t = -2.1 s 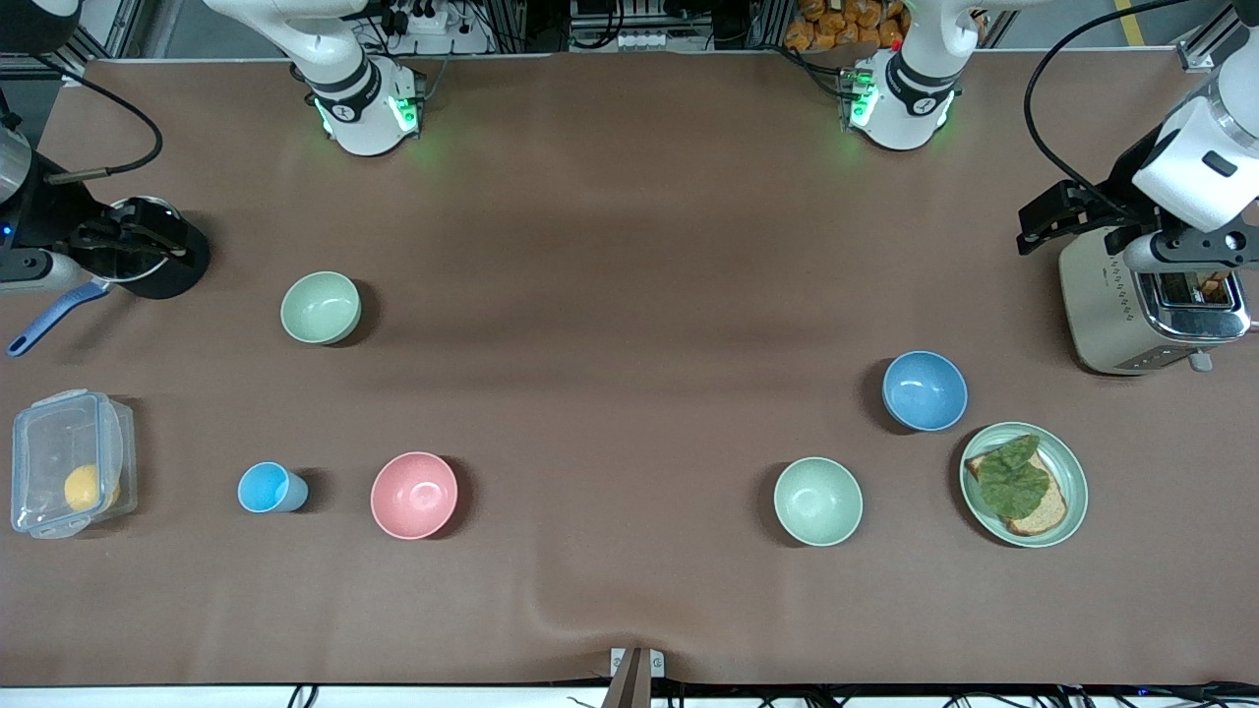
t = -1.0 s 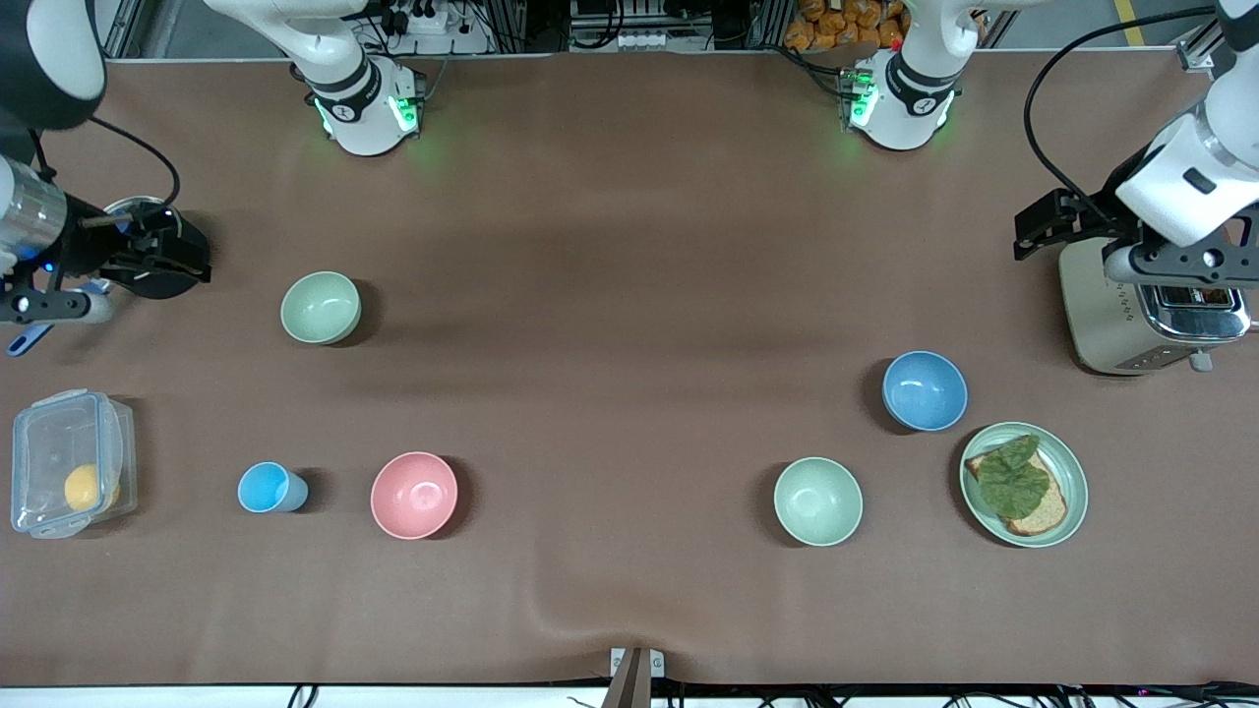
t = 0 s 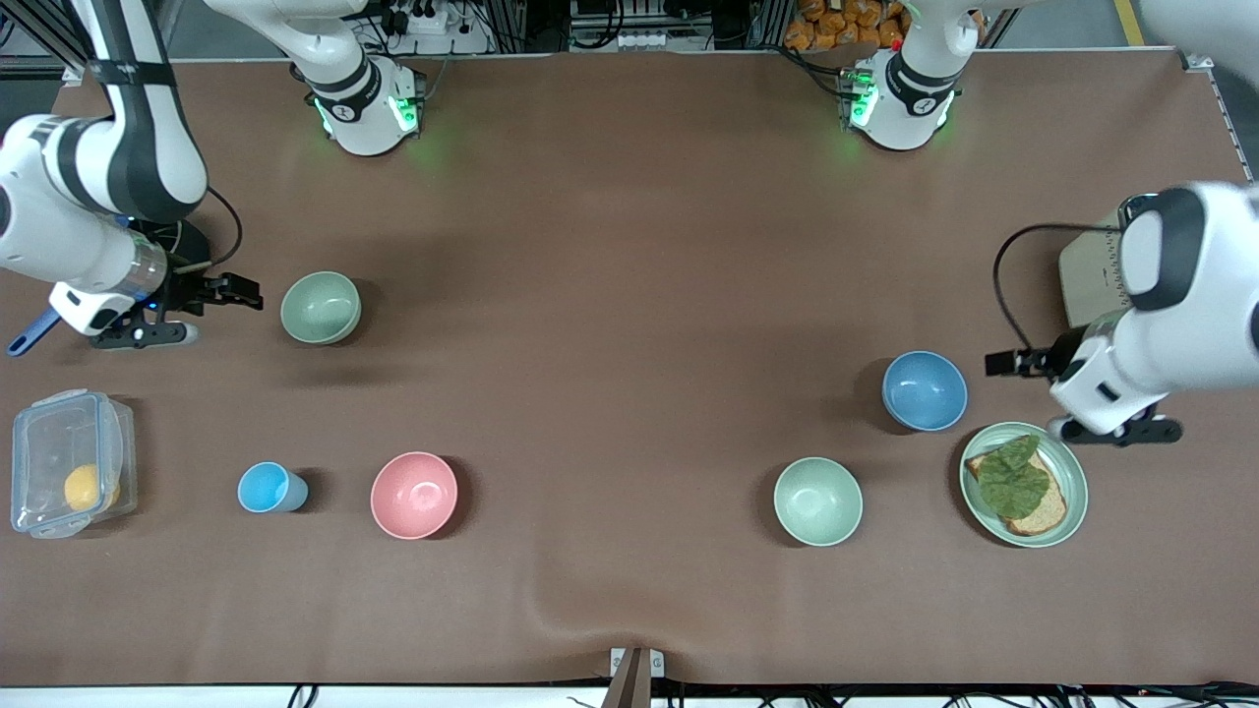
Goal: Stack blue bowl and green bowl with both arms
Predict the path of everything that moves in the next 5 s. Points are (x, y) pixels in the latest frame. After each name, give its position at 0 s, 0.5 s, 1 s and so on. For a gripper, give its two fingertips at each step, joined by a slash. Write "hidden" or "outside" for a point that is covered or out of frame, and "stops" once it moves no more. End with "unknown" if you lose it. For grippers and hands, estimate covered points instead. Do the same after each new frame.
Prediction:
green bowl: (321, 309) (321, 309) (321, 309) (321, 309) (322, 311) (356, 315) (425, 310) (494, 305) (547, 303) (580, 304) (612, 305)
blue bowl: (925, 391) (925, 391) (925, 391) (924, 391) (915, 394) (896, 404) (862, 407) (828, 410) (787, 396) (736, 364) (688, 333)
robot's left gripper: (991, 370)/(1056, 368) (946, 408)/(1003, 407) (928, 407)/(982, 407) (918, 398)/(970, 398) (930, 400)/(948, 400) (961, 416)/(965, 416) (960, 427)/(963, 427) (883, 417)/(886, 416) (811, 390)/(814, 389) (777, 358)/(781, 357) (715, 327)/(719, 326)
robot's right gripper: (204, 310)/(258, 304) (229, 310)/(281, 305) (255, 314)/(297, 310) (269, 323)/(300, 320) (286, 324)/(292, 323) (295, 316)/(297, 315) (340, 312)/(343, 312) (449, 300)/(452, 301) (533, 293)/(536, 294) (573, 295)/(575, 296) (579, 292)/(581, 294)

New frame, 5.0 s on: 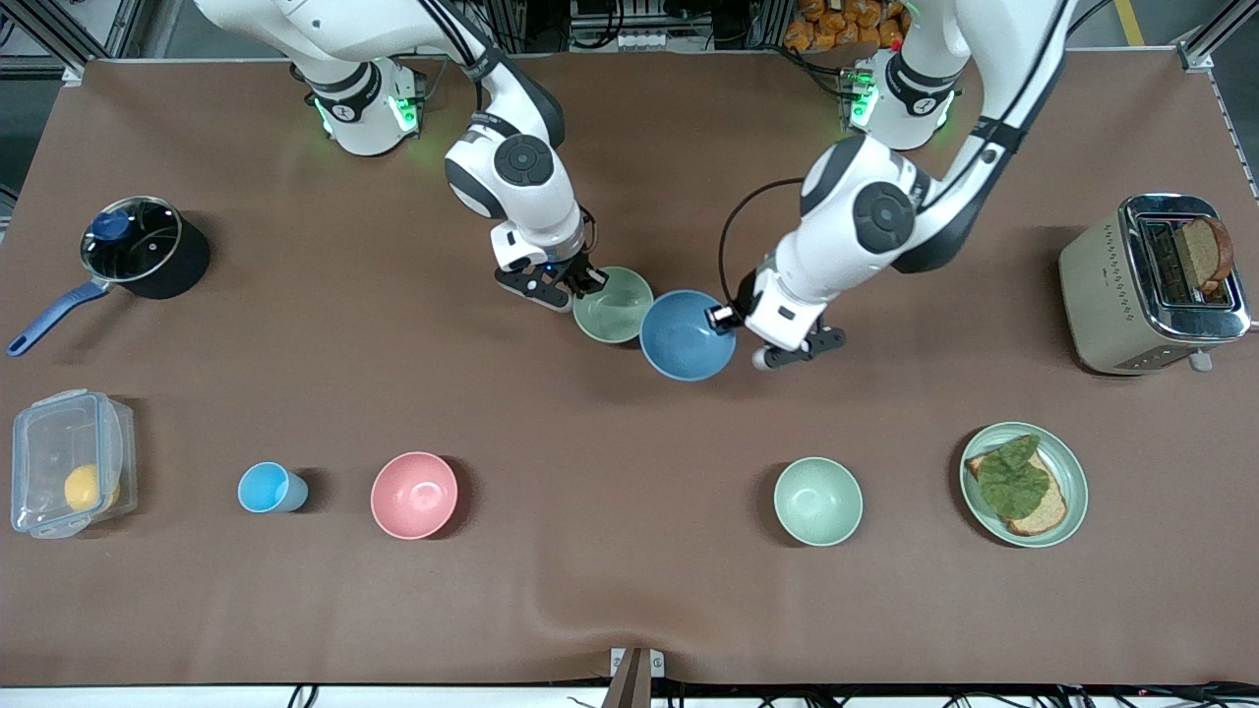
blue bowl: (689, 334) (678, 312) (659, 297) (635, 283) (622, 286) (617, 305) (610, 305) (613, 305) (624, 303) stops
robot's left gripper: (717, 329)/(720, 328) (712, 310)/(715, 310) (689, 295)/(692, 294) (662, 280)/(665, 280) (650, 286)/(653, 286) (647, 302)/(650, 302) (638, 302)/(640, 301) (642, 302)/(645, 301) (634, 303)/(658, 297) (653, 306)/(702, 290) (738, 347)/(790, 320)
robot's right gripper: (578, 293)/(581, 294) (571, 289)/(593, 299) (538, 301)/(575, 324) (514, 305)/(548, 339) (544, 309)/(566, 350) (549, 312)/(564, 357) (549, 313)/(563, 359) (551, 314)/(564, 360) (552, 314)/(564, 360) (552, 314)/(564, 360) (487, 301)/(512, 344)

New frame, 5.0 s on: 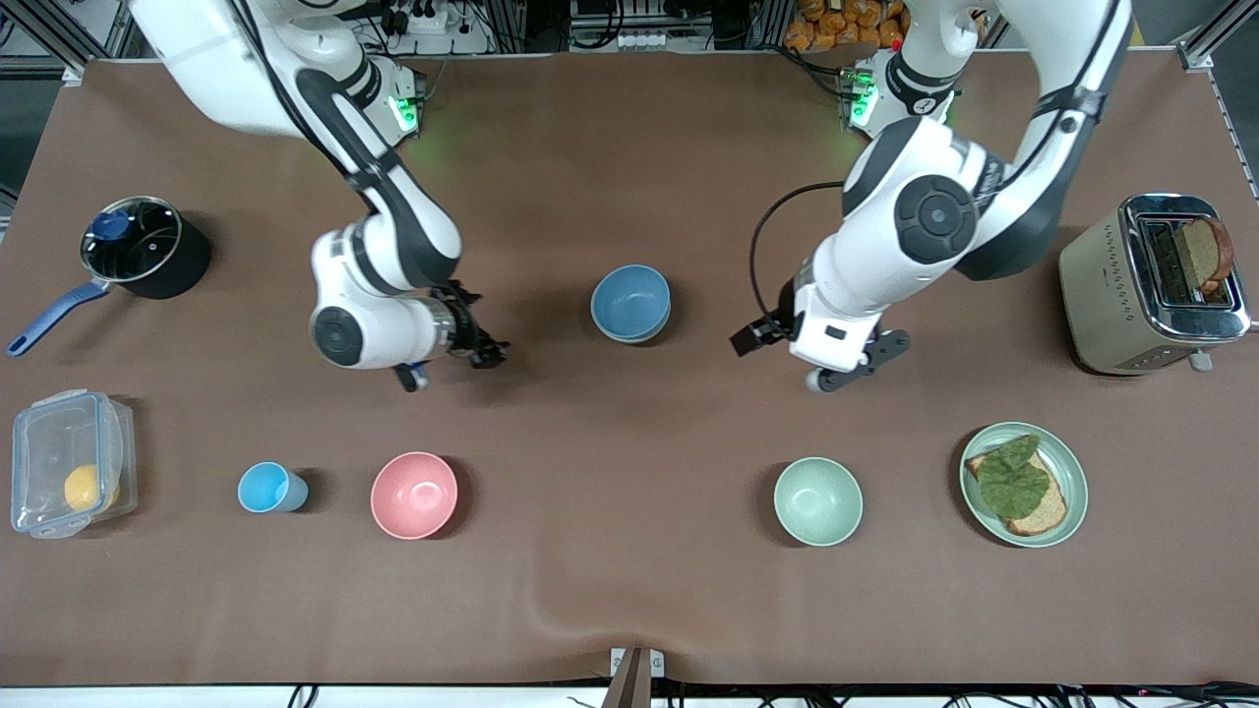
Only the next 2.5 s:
robot's left gripper: (745, 347)/(797, 320) (852, 349)/(913, 320) (968, 316)/(1046, 308) (997, 272)/(1077, 271) (1007, 261)/(1089, 256) (1029, 251)/(1113, 252)
robot's right gripper: (477, 299)/(503, 343) (360, 296)/(405, 328) (235, 297)/(294, 306) (140, 283)/(209, 274) (107, 279)/(182, 268) (114, 272)/(190, 259)

